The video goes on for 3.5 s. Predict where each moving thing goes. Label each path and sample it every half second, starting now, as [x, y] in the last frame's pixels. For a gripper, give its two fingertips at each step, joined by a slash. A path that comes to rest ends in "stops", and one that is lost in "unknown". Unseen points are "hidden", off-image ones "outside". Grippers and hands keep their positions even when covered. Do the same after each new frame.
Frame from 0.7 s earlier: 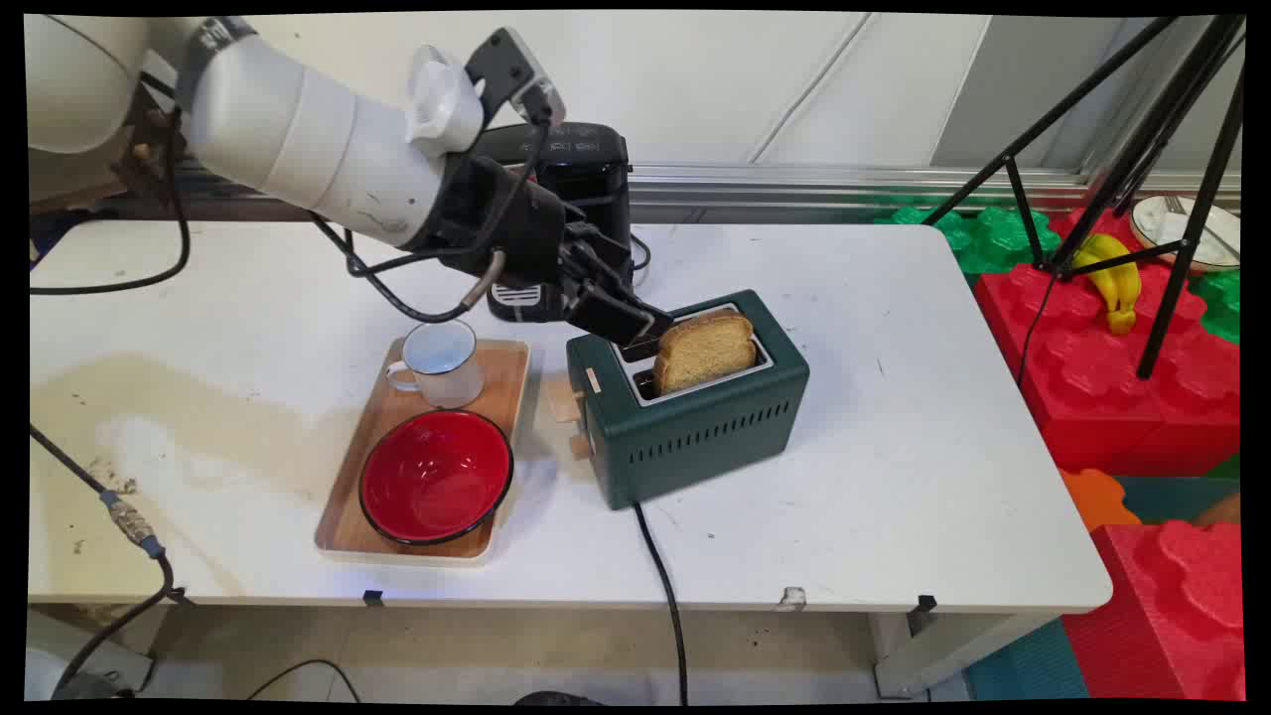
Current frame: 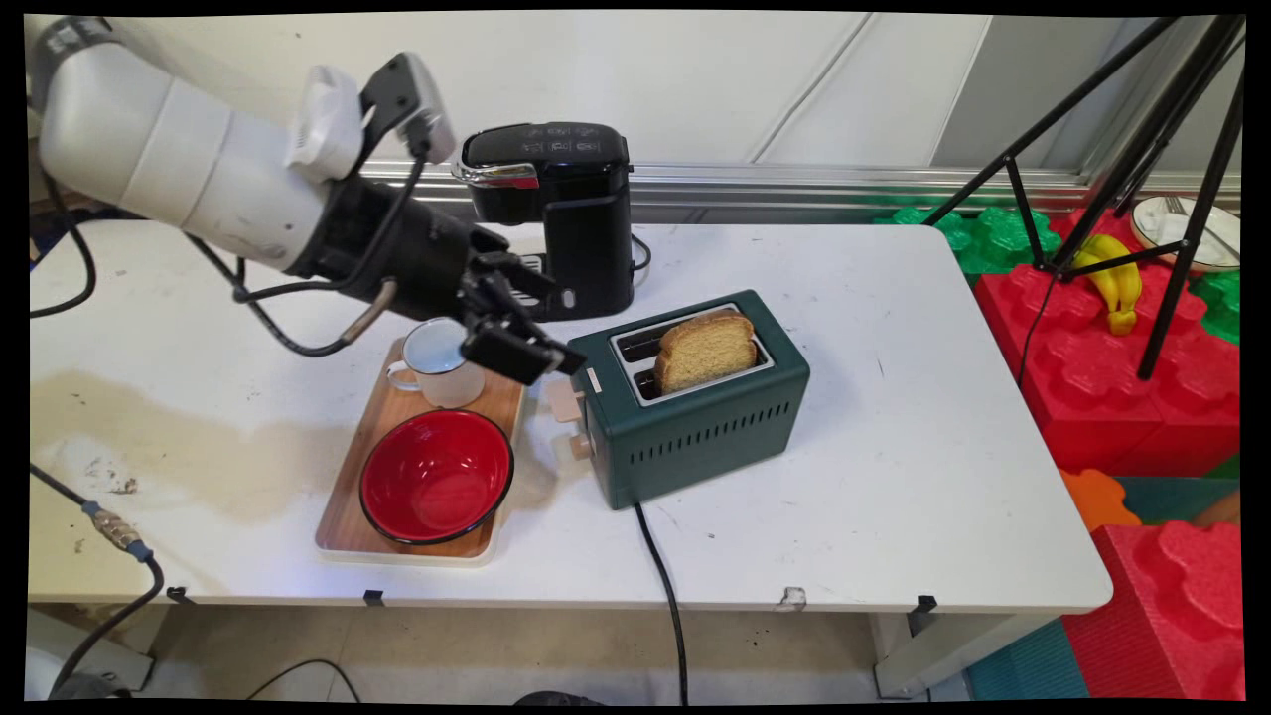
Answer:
beige toaster lever: [564, 401] [564, 401] [564, 401] [564, 401] [564, 401] [565, 407] [568, 417] [572, 430]
black robot gripper: [580, 365]/[554, 292] [568, 368]/[548, 309] [556, 371]/[542, 326] [555, 371]/[553, 356] [560, 380]/[560, 372] [568, 390]/[568, 382] [576, 401]/[576, 393] [576, 420]/[574, 412]

